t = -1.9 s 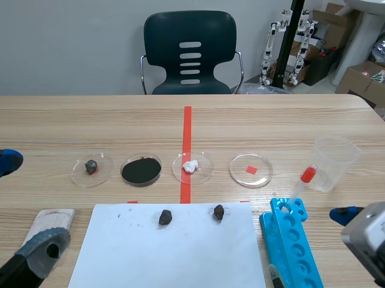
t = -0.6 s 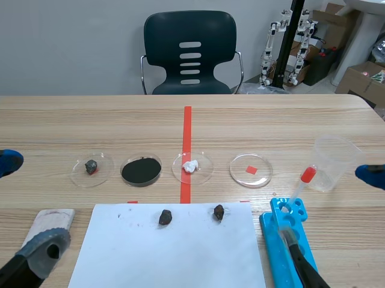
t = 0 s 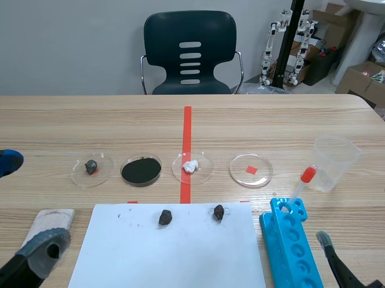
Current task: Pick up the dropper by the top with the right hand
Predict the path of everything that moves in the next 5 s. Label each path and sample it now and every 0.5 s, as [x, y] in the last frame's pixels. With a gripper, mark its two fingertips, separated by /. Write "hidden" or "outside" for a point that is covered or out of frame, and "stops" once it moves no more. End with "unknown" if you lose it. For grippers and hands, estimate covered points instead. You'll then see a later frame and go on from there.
robot's right gripper: [327, 239]/outside [311, 212]/[369, 171] [301, 189]/[354, 149] [280, 201]/[326, 164] [281, 193]/[317, 164] [285, 190]/[313, 167] [289, 187]/[309, 171] [289, 191]/[309, 175] [295, 184]/[301, 179] [299, 180]/[300, 179] [300, 181]/[301, 180]

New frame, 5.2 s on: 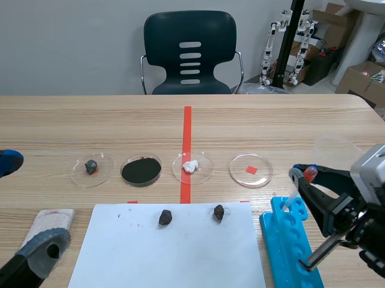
clear plastic dropper with red band: [297, 189] [313, 165] [328, 140] [344, 110] [344, 111] stops
robot's right gripper: [296, 176]/[297, 175] [297, 170]/[298, 169] [321, 126]/[322, 125] [341, 92]/[342, 91] [341, 92]/[342, 91] [340, 94]/[341, 93] stops

